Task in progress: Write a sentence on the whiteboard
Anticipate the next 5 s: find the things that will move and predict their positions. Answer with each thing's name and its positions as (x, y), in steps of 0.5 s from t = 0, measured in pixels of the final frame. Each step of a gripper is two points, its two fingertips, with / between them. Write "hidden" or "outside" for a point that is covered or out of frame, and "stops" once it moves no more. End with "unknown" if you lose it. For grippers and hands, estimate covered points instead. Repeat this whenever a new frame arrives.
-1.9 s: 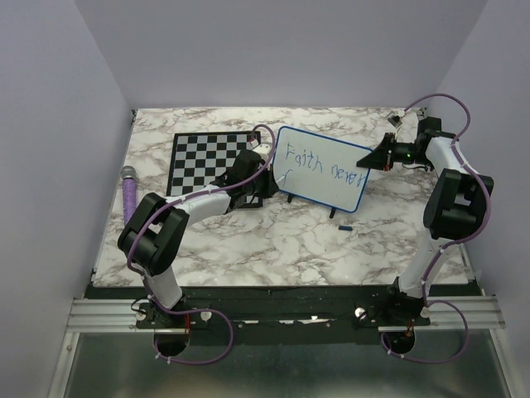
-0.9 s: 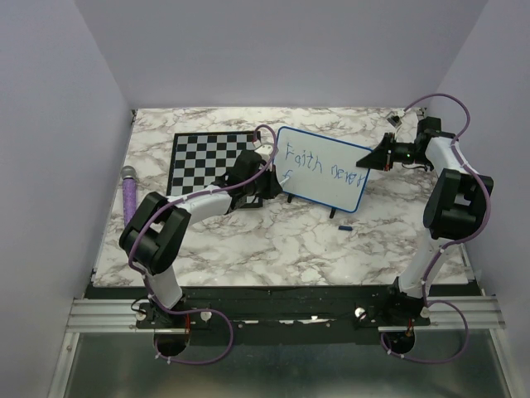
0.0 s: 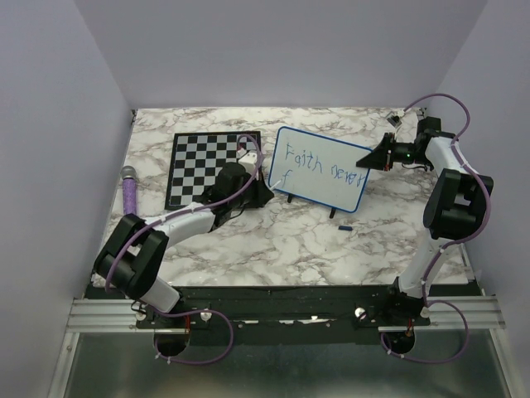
white marker pen: (269, 189) (269, 190) (272, 192) (277, 191) (281, 189) stops
robot's left gripper: (273, 194)/(273, 194) (272, 194)/(273, 195) (276, 197)/(277, 197) (279, 201)/(280, 201) (283, 200)/(283, 201) (288, 191)/(289, 191) (286, 193)/(286, 193) (288, 189)/(288, 189) (287, 189)/(288, 189) (285, 189)/(286, 189) (282, 192)/(283, 192)

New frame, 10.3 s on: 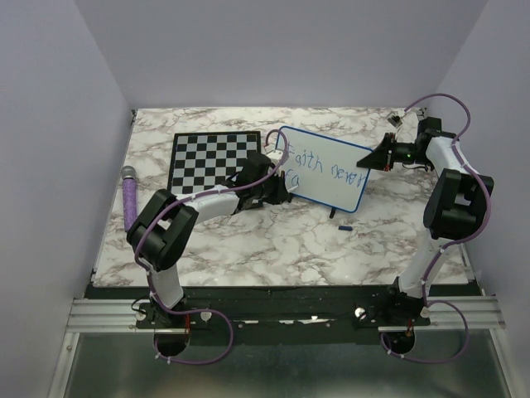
white marker pen: (286, 192) (284, 197) (289, 182) (291, 182) (291, 183) (288, 183) (287, 186) (288, 188) (290, 188) (289, 191) (289, 194)
robot's left gripper: (288, 196)/(288, 196) (287, 200)/(288, 200) (292, 185)/(293, 185) (294, 186)/(294, 187) (294, 187)/(294, 188) (292, 188)/(292, 188) (291, 192)/(291, 192) (292, 190)/(292, 190) (293, 191)/(294, 191) (291, 195)/(292, 196) (291, 197)/(292, 198)

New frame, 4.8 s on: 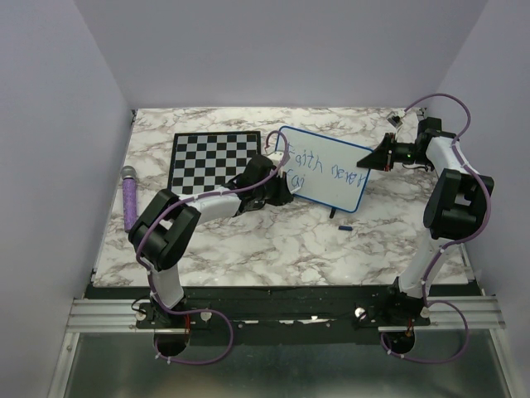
white marker pen: (288, 194) (290, 193) (292, 190) (287, 191) (285, 190) (293, 184) (299, 181) (299, 185) (298, 187) (297, 190) (295, 193)
robot's left gripper: (291, 197)/(291, 197) (293, 196)/(294, 196) (295, 194)/(296, 194) (290, 195)/(290, 196) (288, 194)/(289, 194) (296, 191)/(297, 192) (302, 185)/(303, 185) (302, 188)/(303, 188) (301, 190)/(302, 190) (300, 192)/(300, 192) (297, 197)/(298, 197)

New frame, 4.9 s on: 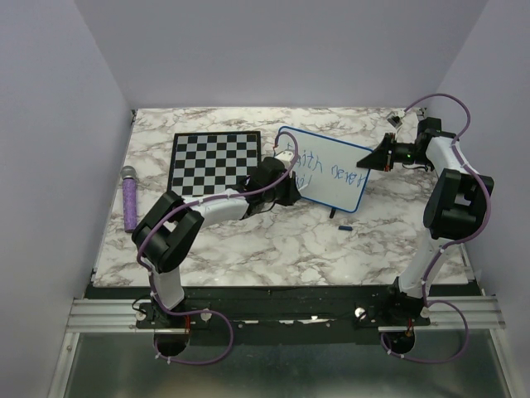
robot's left gripper: (298, 195)/(299, 195) (296, 201)/(296, 201) (297, 204)/(298, 205) (299, 204)/(300, 204) (309, 189)/(309, 189) (307, 194)/(307, 194) (307, 193)/(308, 194) (306, 193)/(306, 194) (303, 195)/(303, 195) stops

